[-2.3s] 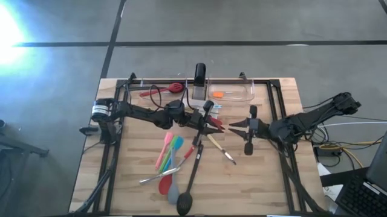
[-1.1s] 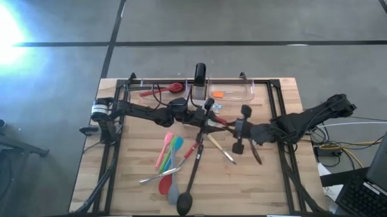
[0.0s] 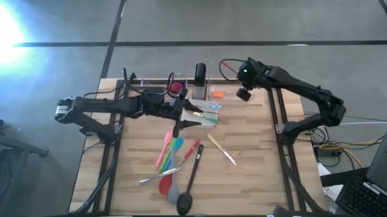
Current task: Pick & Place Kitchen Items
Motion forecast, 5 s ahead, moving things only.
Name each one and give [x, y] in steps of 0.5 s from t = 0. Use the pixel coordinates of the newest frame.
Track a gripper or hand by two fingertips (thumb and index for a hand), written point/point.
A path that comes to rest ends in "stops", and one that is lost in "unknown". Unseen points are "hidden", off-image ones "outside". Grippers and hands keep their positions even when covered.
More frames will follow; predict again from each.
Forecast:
red silicone brush: [235, 71] [228, 76] [227, 82] [227, 85] [227, 87] [226, 90] stops
robot's left gripper: [203, 111]/[201, 123] [203, 112]/[201, 123] [203, 112]/[201, 123] [203, 112]/[201, 123] [203, 112]/[201, 123] [203, 112]/[201, 123] [203, 111]/[202, 122] [194, 114]/[193, 125] [165, 123]/[166, 132] [160, 128]/[162, 136] [153, 132]/[156, 140]
robot's right gripper: [244, 82]/[245, 82] [240, 85]/[241, 84] [239, 90]/[239, 89] [240, 93]/[240, 93] [239, 96]/[240, 95] [241, 93]/[242, 91] [246, 86]/[247, 84] [242, 98]/[242, 96] [238, 124]/[238, 122] [217, 139]/[217, 137] [203, 148]/[201, 143]

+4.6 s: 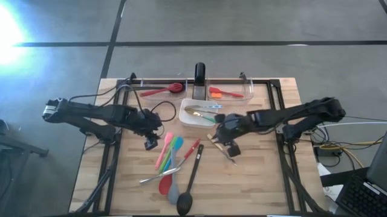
black slotted spoon: [190, 181] [190, 181] [190, 181] [190, 181] [190, 181] [192, 180] [197, 175] [206, 149] [216, 127] [242, 133] [244, 146]
silver table knife: [160, 175] [160, 175] [160, 175] [160, 175] [160, 175] [159, 174] [156, 170] stops
grey silicone spoon: [174, 178] [174, 178] [174, 178] [173, 178] [173, 179] [172, 178] [171, 172] stops
robot's left gripper: [157, 129]/[160, 138] [153, 132]/[155, 140] [153, 132]/[155, 140] [153, 132]/[156, 140] [154, 132]/[156, 140] [154, 132]/[156, 140] [154, 132]/[157, 140] [162, 131]/[164, 139] [180, 124]/[181, 134] [191, 116]/[192, 127] [207, 128]/[204, 140]
robot's right gripper: [213, 143]/[212, 140] [203, 152]/[200, 146] [203, 163]/[198, 158] [198, 169]/[193, 163] [194, 183]/[187, 179] [195, 182]/[193, 180] [200, 177]/[199, 175] [207, 150]/[206, 148] [219, 125]/[220, 123] [220, 129]/[220, 126] [235, 150]/[234, 147]

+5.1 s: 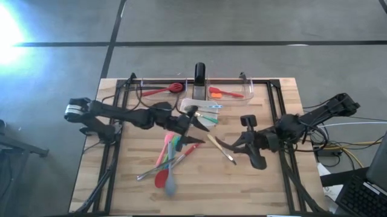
black slotted spoon: [243, 148] [243, 149] [243, 151] [243, 151] [242, 151] [191, 95] [156, 80] [151, 81] [154, 85] [156, 87] [157, 88]
robot's left gripper: [210, 131]/[206, 142] [222, 141]/[216, 151] [226, 146]/[218, 155] [227, 149]/[224, 152] [223, 149]/[222, 150] [174, 103]/[174, 104] [140, 87]/[140, 88] [135, 85]/[135, 86] [139, 86]/[140, 87] [145, 83]/[145, 83] [146, 82]/[146, 86]
robot's right gripper: [234, 151]/[233, 148] [234, 153]/[233, 151] [234, 154]/[233, 151] [234, 154]/[233, 151] [234, 152]/[234, 152] [239, 143]/[239, 143] [236, 139]/[236, 139] stops

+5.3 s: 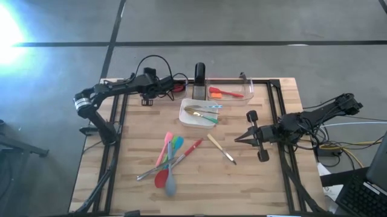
silver table knife: [155, 169] [155, 169] [155, 169] [155, 169] [155, 169] [155, 169] [155, 169] [154, 169] [152, 167] [153, 155] [163, 143]
robot's left gripper: [146, 82]/[145, 86] [146, 83]/[147, 87] [159, 106]/[161, 110] [151, 138]/[152, 142] [145, 150]/[146, 154] [145, 161]/[146, 166] [149, 166]/[150, 173] [150, 166]/[152, 174] [150, 170]/[150, 171] [145, 157]/[145, 159] [176, 137]/[176, 139]

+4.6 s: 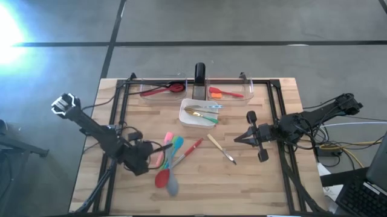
silver table knife: [154, 151] [167, 140] [178, 136] [186, 129] [194, 120] [198, 115] [199, 114] [204, 110] [207, 110] [204, 109] [203, 109]
robot's left gripper: [150, 152]/[151, 154] [182, 135]/[183, 137] [198, 132]/[198, 134] [200, 125]/[200, 127] [202, 116]/[202, 118] [201, 112]/[201, 114] [201, 113]/[202, 115] [199, 114]/[201, 123] [182, 106]/[186, 114] [174, 105]/[178, 112] [174, 105]/[177, 112]
robot's right gripper: [234, 141]/[234, 141] [234, 141]/[234, 141] [229, 142]/[229, 142] [215, 142]/[215, 141] [204, 130]/[205, 124] [195, 119]/[199, 113] [200, 114]/[200, 114] [213, 104]/[213, 104] [226, 100]/[226, 100] [228, 109]/[228, 109] [218, 111]/[218, 111]

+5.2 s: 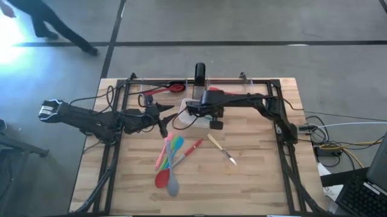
human hand: [13, 12]/[15, 17] [101, 24]/[100, 29] [188, 36]/[185, 40] [279, 52]/[277, 56] [325, 70]/[321, 74] outside outside outside outside outside outside
robot's left gripper: [174, 105]/[177, 112] [174, 105]/[178, 112] [174, 105]/[178, 112] [174, 105]/[178, 112] [174, 106]/[177, 113] [174, 108]/[178, 115] [174, 115]/[177, 122] [160, 131]/[162, 137] [158, 143]/[159, 149] [162, 148]/[164, 154] [162, 147]/[165, 152]
robot's right gripper: [220, 111]/[220, 110] [221, 111]/[221, 110] [220, 112]/[220, 111] [219, 112]/[219, 111] [220, 112]/[220, 109] [213, 117]/[213, 113] [221, 133]/[221, 130] [226, 131]/[226, 127] stops

